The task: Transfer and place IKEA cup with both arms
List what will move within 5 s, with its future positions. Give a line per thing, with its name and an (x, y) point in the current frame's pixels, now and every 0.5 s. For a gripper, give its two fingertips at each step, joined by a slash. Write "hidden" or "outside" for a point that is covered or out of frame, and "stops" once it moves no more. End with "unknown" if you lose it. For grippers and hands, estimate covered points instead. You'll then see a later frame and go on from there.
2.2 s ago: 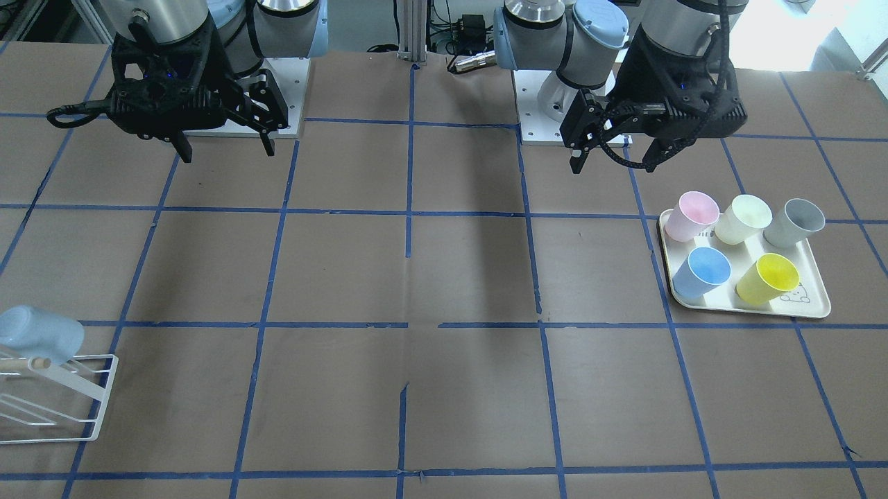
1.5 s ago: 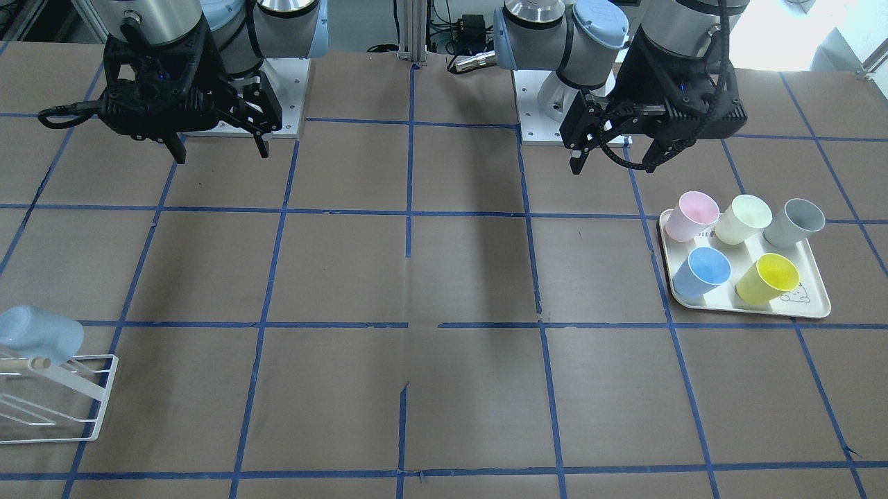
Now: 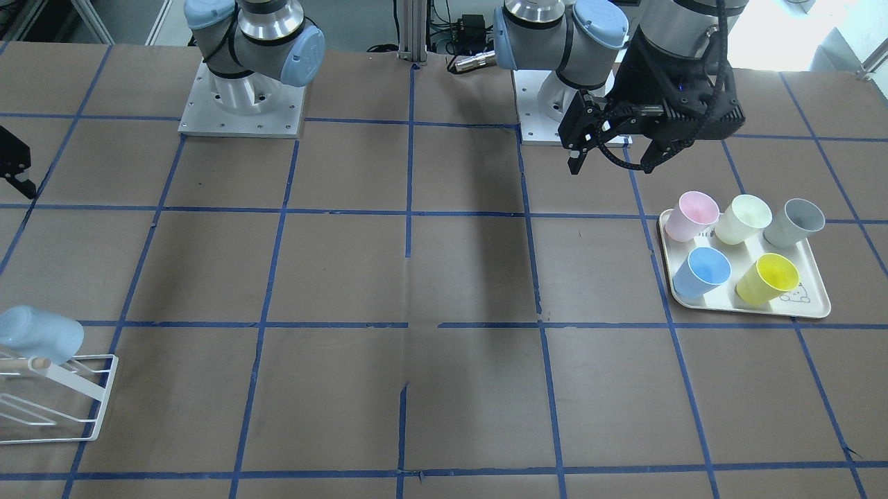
light blue cup: (39, 333) (39, 333) (39, 333) (39, 333) (39, 333) (35, 331) (24, 327) (13, 322) (41, 285) (77, 242) (127, 199)
robot's left gripper: (641, 170)/(575, 171) (640, 171)/(575, 172) (640, 171)/(574, 172) (639, 172)/(573, 173) (637, 171)/(572, 172) (638, 169)/(572, 170) (640, 170)/(574, 171) (637, 168)/(571, 168) (629, 165)/(563, 163) (602, 168)/(540, 161) (544, 187)/(498, 170)
robot's right gripper: (31, 194)/outside (29, 249)/outside (44, 282)/outside (49, 296)/outside (55, 302)/outside (56, 305)/(2, 346) (48, 311)/(8, 342) (18, 298)/outside outside (78, 214)/(39, 248) (161, 163)/(146, 199)

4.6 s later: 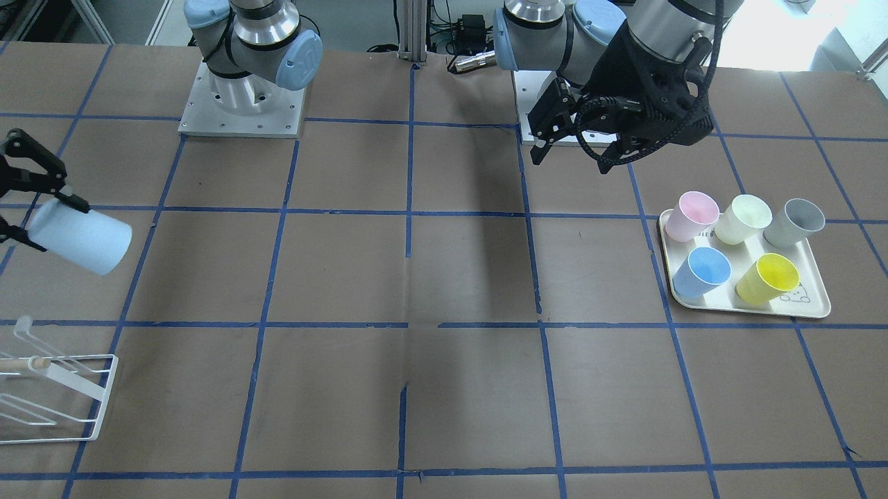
light blue cup: (80, 237) (133, 194) (185, 152) (234, 117) (272, 112) (321, 119) stops
robot's left gripper: (597, 170)/(536, 161) (538, 189)/(494, 170) (468, 196)/(450, 169) (404, 169)/(398, 136) (374, 148)/(368, 110) (353, 141)/(344, 102) (361, 152)/(353, 116) (360, 152)/(351, 116) (353, 147)/(345, 116) (346, 135)/(341, 117) (344, 125)/(343, 123)
robot's right gripper: (90, 209)/(54, 243) (167, 158)/(154, 194) (195, 113)/(203, 147) (209, 84)/(224, 121) (257, 89)/(272, 127) (302, 95)/(313, 132) stops

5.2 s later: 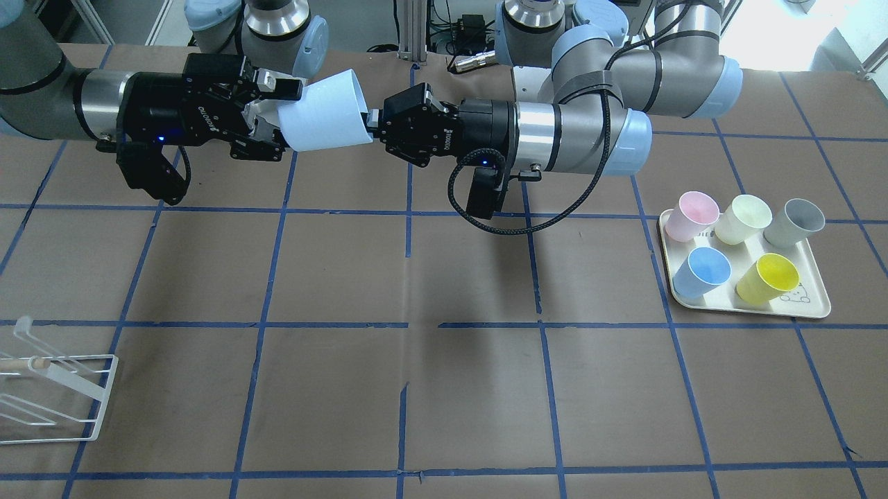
light blue cup: (325, 114) (328, 107) (359, 123) (404, 157) (484, 235) (538, 275) (579, 264) (619, 253) (664, 241) (720, 225) (777, 210)
robot's left gripper: (344, 124)/(344, 122) (345, 122)/(345, 121) (356, 131)/(356, 129) (417, 165)/(417, 163) (491, 235)/(491, 234) (551, 270)/(550, 270) (600, 268)/(598, 268) (632, 250)/(630, 250) (680, 233)/(678, 233) (732, 213)/(730, 213) (806, 188)/(803, 188)
robot's right gripper: (303, 94)/(317, 137) (295, 88)/(312, 137) (288, 84)/(306, 132) (287, 84)/(305, 132) (287, 85)/(305, 134) (290, 88)/(305, 138) (290, 106)/(297, 154) (282, 135)/(272, 174) (257, 155)/(229, 185) (219, 179)/(171, 197) (208, 208)/(142, 210)

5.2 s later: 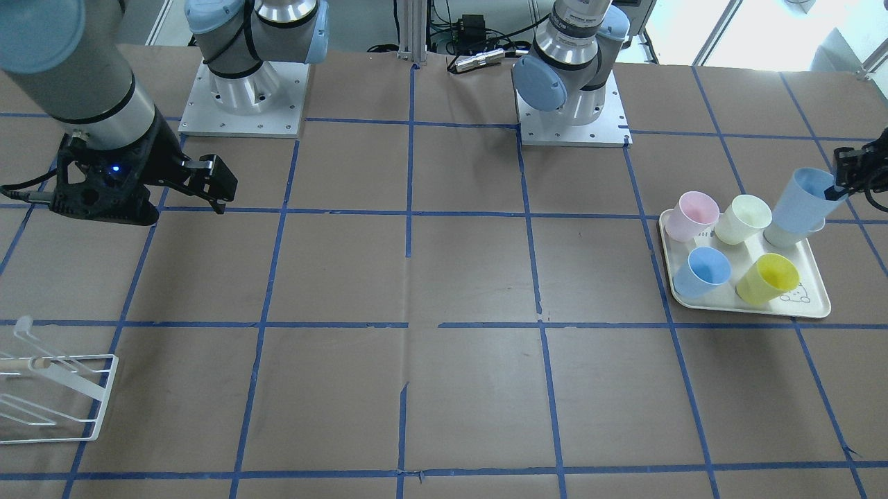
light blue cup: (805, 202) (824, 231) (842, 259) (836, 273) (830, 278) stops
robot's left gripper: (829, 197)/(826, 196) (870, 230)/(867, 230) (870, 261)/(868, 260) (860, 276)/(858, 275) (847, 281)/(846, 280) (858, 283)/(839, 275) outside/(855, 253) (833, 240)/(776, 226) (713, 200)/(653, 196) (655, 194)/(595, 197) (631, 192)/(567, 192)
robot's right gripper: (218, 208)/(149, 201) (218, 201)/(143, 193) (226, 189)/(150, 184) (224, 190)/(148, 185) (232, 174)/(157, 170) (234, 161)/(159, 160) stops

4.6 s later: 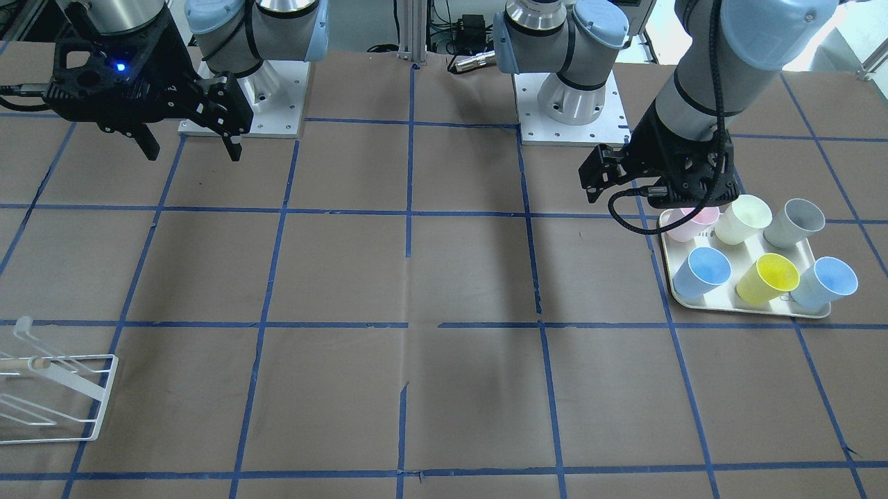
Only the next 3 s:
robot's left gripper: (652, 195)/(592, 198) (631, 189)/(566, 189) (626, 174)/(557, 172) (633, 177)/(563, 176) (632, 175)/(563, 173) (638, 170)/(569, 169) (644, 165)/(576, 166)

